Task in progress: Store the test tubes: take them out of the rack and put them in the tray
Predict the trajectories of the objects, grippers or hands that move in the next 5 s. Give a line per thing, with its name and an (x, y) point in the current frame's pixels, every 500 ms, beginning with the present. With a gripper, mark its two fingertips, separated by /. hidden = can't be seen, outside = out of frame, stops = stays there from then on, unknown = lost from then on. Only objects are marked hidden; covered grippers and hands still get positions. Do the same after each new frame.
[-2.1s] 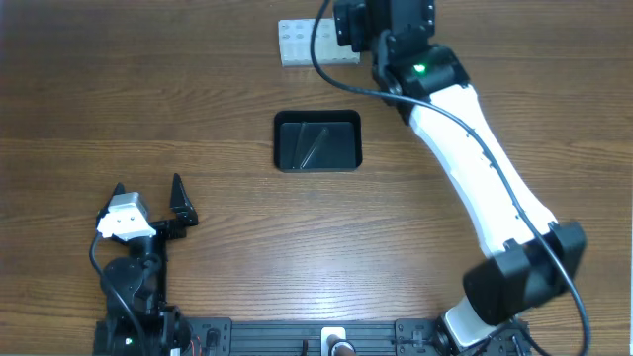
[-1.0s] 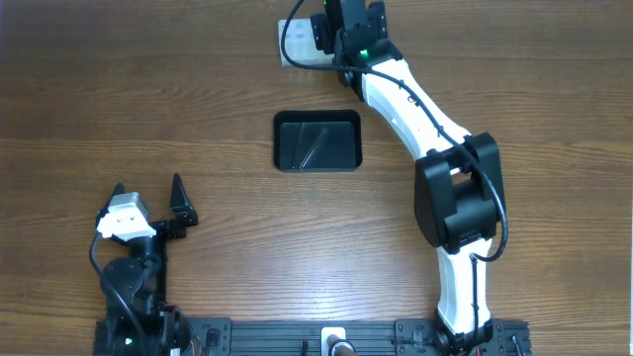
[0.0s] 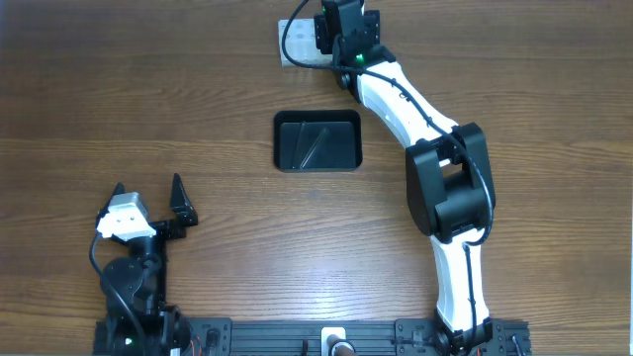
robot's right gripper: (330, 16)/(364, 14) (332, 20)/(364, 16) (331, 16)/(362, 12) (338, 16)/(355, 14) (345, 15)/(349, 15) (346, 15)/(348, 15) (343, 13)/(346, 13) (340, 11)/(343, 11) outside outside outside

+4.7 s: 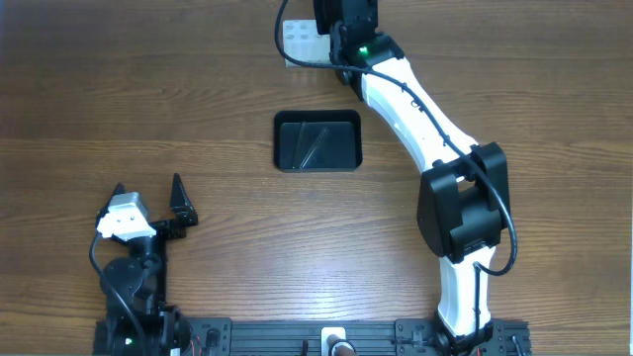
robot's right gripper: outside (342, 2)/(345, 1) (350, 23)/(354, 24) (339, 89)/(342, 89) (341, 109)/(344, 109) (338, 114)/(342, 114) (342, 118)/(345, 118) (344, 122)/(347, 122) (344, 127)/(347, 127) (337, 127)/(353, 127) (334, 116)/(359, 116)

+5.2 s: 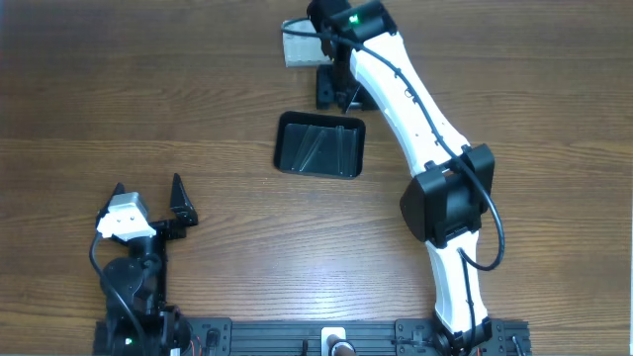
robot's right gripper: (330, 104)/(362, 104) (331, 98)/(373, 95) (351, 85)/(405, 79) (417, 154)/(483, 149) (432, 185)/(494, 181) (444, 132)/(509, 131) (475, 151)/(541, 161) (463, 163)/(523, 174) (455, 179)/(512, 188) (460, 179)/(513, 188) (447, 180)/(503, 184)

